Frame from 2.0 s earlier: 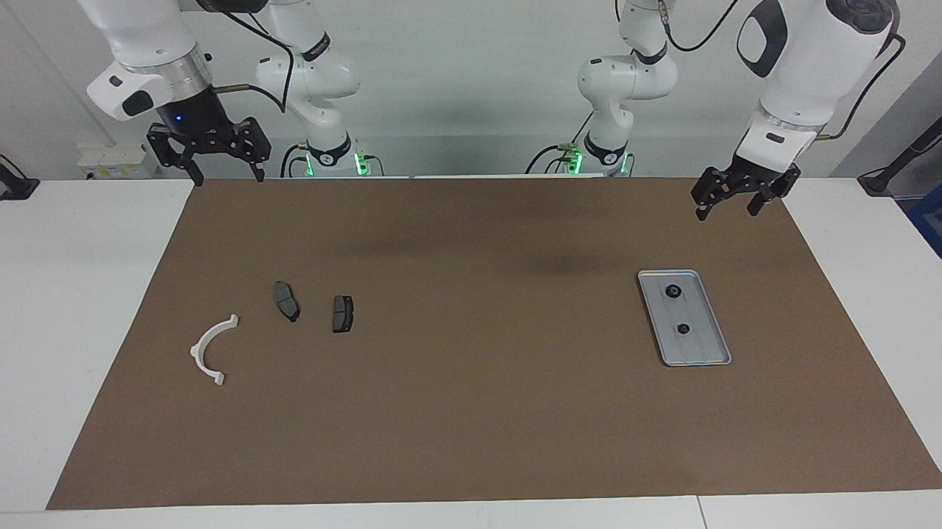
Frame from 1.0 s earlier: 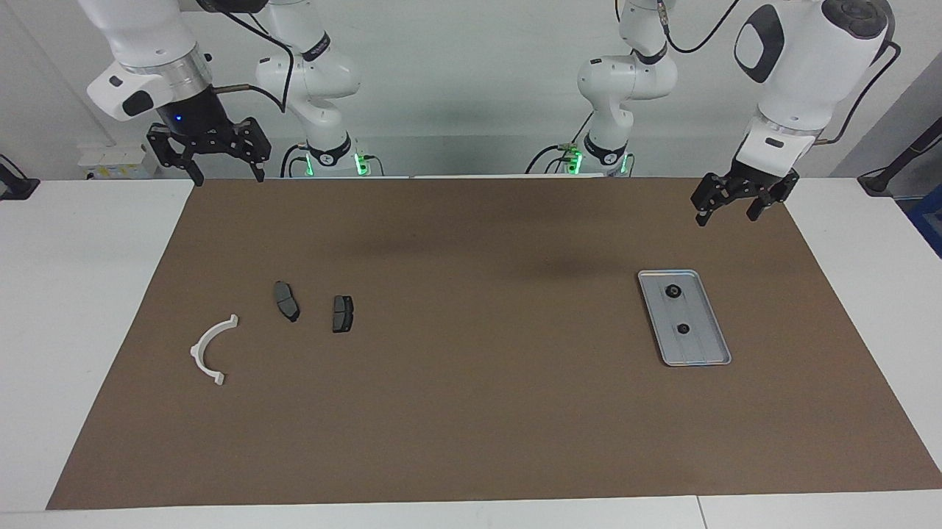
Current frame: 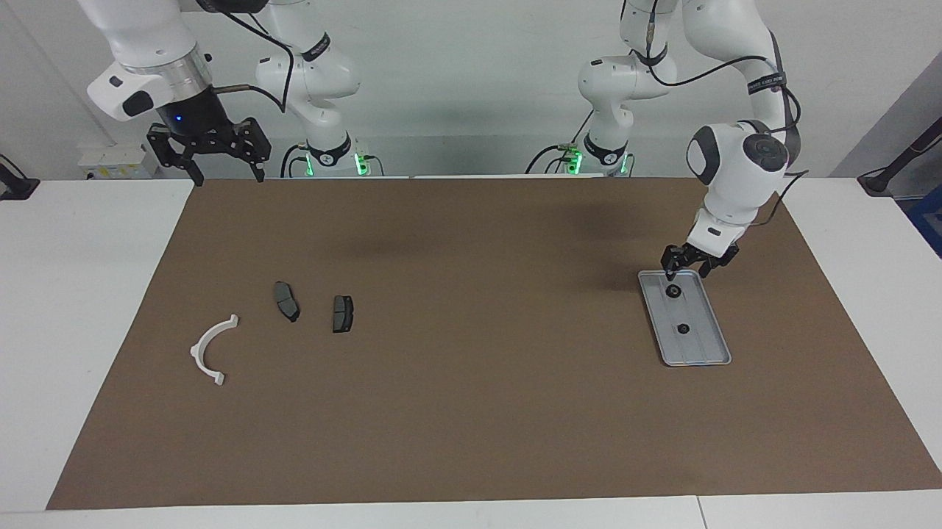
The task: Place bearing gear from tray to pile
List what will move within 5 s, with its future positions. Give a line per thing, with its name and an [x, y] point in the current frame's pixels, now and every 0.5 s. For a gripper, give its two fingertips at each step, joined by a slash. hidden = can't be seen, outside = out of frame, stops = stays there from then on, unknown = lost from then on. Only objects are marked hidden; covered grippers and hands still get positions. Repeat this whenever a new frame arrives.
larger black bearing gear: [673, 291] [673, 291] [673, 291] [673, 291] [673, 291] [644, 290] [607, 288] [522, 301] [504, 307] stops
robot's left gripper: [671, 279]/[701, 275] [661, 292]/[687, 289] [665, 292]/[688, 289] [664, 294]/[687, 291] [666, 296]/[679, 295] [663, 295]/[676, 292] [572, 289]/[585, 284] [498, 305]/[511, 300] [503, 314]/[515, 308] [499, 314]/[520, 305] [567, 299]/[603, 284]
robot's right gripper: [202, 182]/[258, 178] [201, 182]/[258, 179] [211, 184]/[268, 179] [212, 184]/[269, 179] [219, 185]/[276, 179] [219, 185]/[276, 179] [220, 185]/[276, 180] [221, 186]/[277, 181] [224, 186]/[279, 181] [277, 194]/[329, 195] [331, 218]/[378, 225]

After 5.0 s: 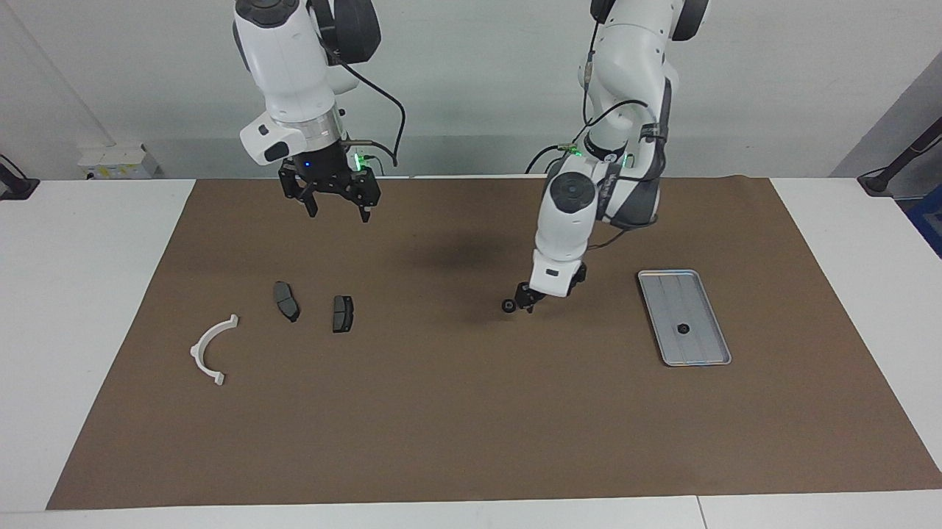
robot's left gripper: [576, 296]/[613, 281] [650, 296]/[689, 288] [670, 316]/[701, 311] [674, 328]/[699, 324] [677, 332]/[697, 328] [676, 333]/[696, 329] [676, 333]/[694, 330] [680, 333]/[690, 331] [689, 324]/[698, 322] stops
robot's right gripper: [336, 220]/[383, 227] [402, 249]/[442, 263] [465, 268]/[502, 284] [486, 289]/[520, 307] [488, 289]/[522, 308] [493, 288]/[526, 306] [495, 293]/[528, 311] [498, 298]/[526, 313] [501, 300]/[523, 312] [506, 305]/[520, 313] [499, 308]/[511, 315]

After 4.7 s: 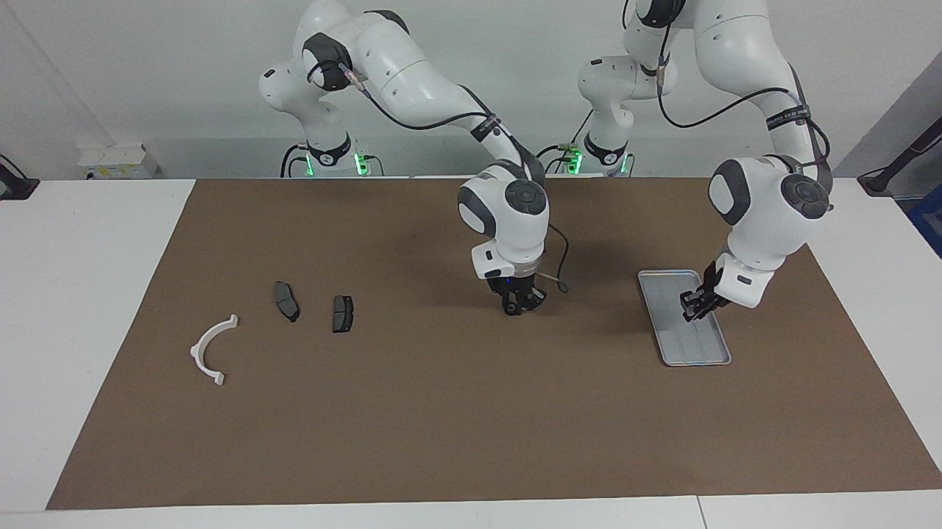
larger black bearing gear: [512, 309] [481, 306] [391, 294] [306, 304] [286, 345] [289, 372] [292, 378] stops
smaller black bearing gear: [689, 314] [678, 312] [604, 298] [524, 299] [503, 310] stops
robot's left gripper: [690, 318]/[699, 316] [684, 318]/[693, 315] [603, 302]/[612, 298] [515, 303]/[524, 299] [503, 318]/[511, 314] [500, 319]/[514, 311] [567, 303]/[598, 281] [662, 251]/[700, 232] [691, 229]/[730, 214] [692, 232]/[732, 219] [699, 237]/[742, 227]
robot's right gripper: [507, 306]/[520, 312] [479, 308]/[493, 316] [383, 273]/[402, 276] [284, 304]/[303, 303] [279, 352]/[297, 351] [281, 378]/[298, 376] [283, 378]/[301, 377] [284, 363]/[329, 361] [378, 297]/[419, 309] [453, 269]/[490, 287] [484, 290]/[518, 310]

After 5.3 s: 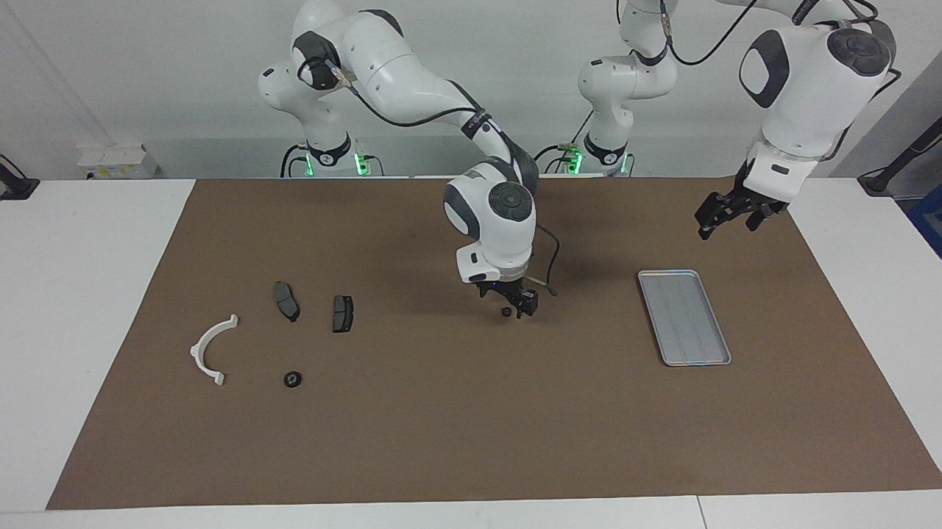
smaller black bearing gear: [506, 312] [506, 312] [506, 312] [509, 314] [494, 315] [457, 313] [316, 345] [268, 366] [259, 379] [255, 388] [255, 388]
robot's right gripper: [485, 297]/[519, 316] [488, 302]/[521, 320] [490, 306]/[517, 321] [503, 314]/[514, 320] [502, 314]/[510, 319] [442, 312]/[453, 315] [301, 345]/[314, 345] [244, 377]/[256, 375] [246, 390]/[258, 388] [249, 393]/[260, 391] [236, 384]/[281, 377]

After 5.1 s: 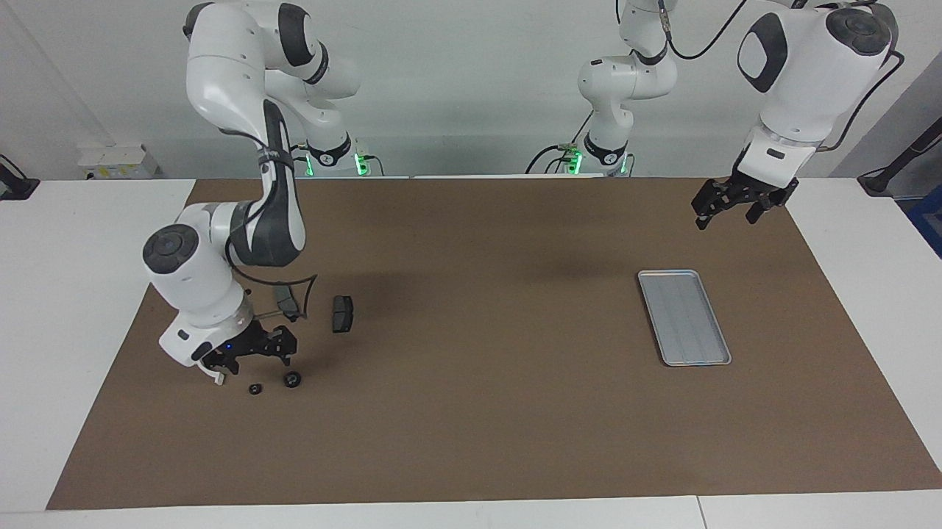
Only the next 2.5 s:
robot's right gripper: [237, 371]/[285, 363] [226, 292]/[280, 284] [211, 213]/[267, 205] [199, 178]/[255, 173] [206, 180]/[260, 177] [207, 180]/[261, 177]

